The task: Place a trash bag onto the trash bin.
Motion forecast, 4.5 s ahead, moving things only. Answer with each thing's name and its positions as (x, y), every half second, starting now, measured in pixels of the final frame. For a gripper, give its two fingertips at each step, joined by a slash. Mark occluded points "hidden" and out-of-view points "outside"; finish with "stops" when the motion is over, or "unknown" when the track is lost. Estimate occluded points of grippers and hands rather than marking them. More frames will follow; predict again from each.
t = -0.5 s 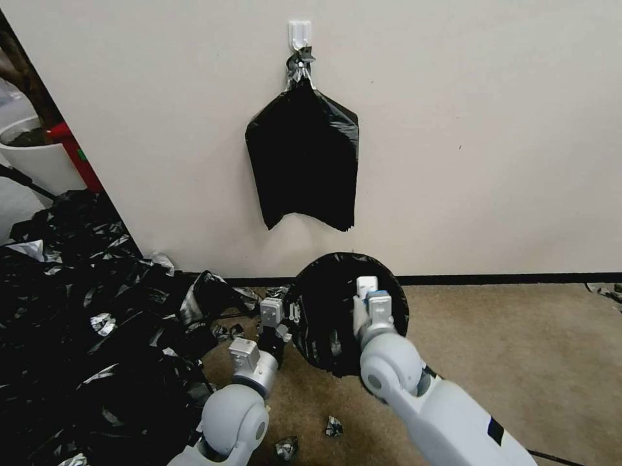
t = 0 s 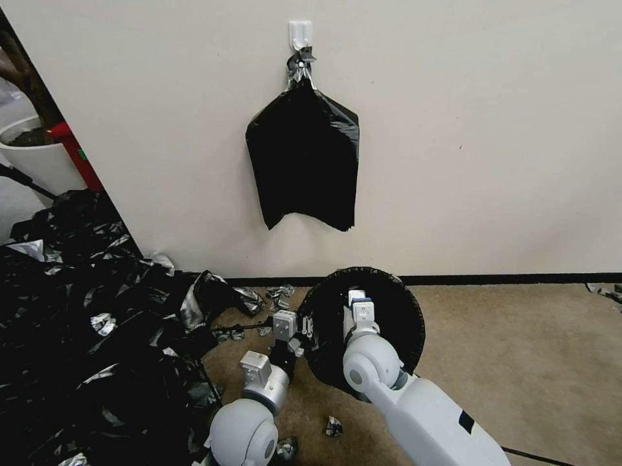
round trash bin with black bag liner: (362, 332) (364, 335) (367, 338) (350, 335) (341, 354) stops
robot's left gripper: (313, 301)/(314, 301) (313, 302)/(314, 302) (316, 304)/(317, 304) (304, 308)/(305, 308) (295, 333)/(296, 333) (295, 340)/(296, 339) (286, 338)/(305, 334) (239, 281)/(280, 280) (201, 242)/(246, 243) (205, 242)/(250, 243)
robot's right gripper: (351, 302)/(351, 302) (349, 303)/(349, 303) (355, 320)/(355, 320) (347, 297)/(333, 301) (399, 251)/(354, 260) (399, 263)/(349, 272) (399, 268)/(349, 278) (432, 258)/(382, 257) (492, 256)/(438, 252) (488, 257)/(434, 254)

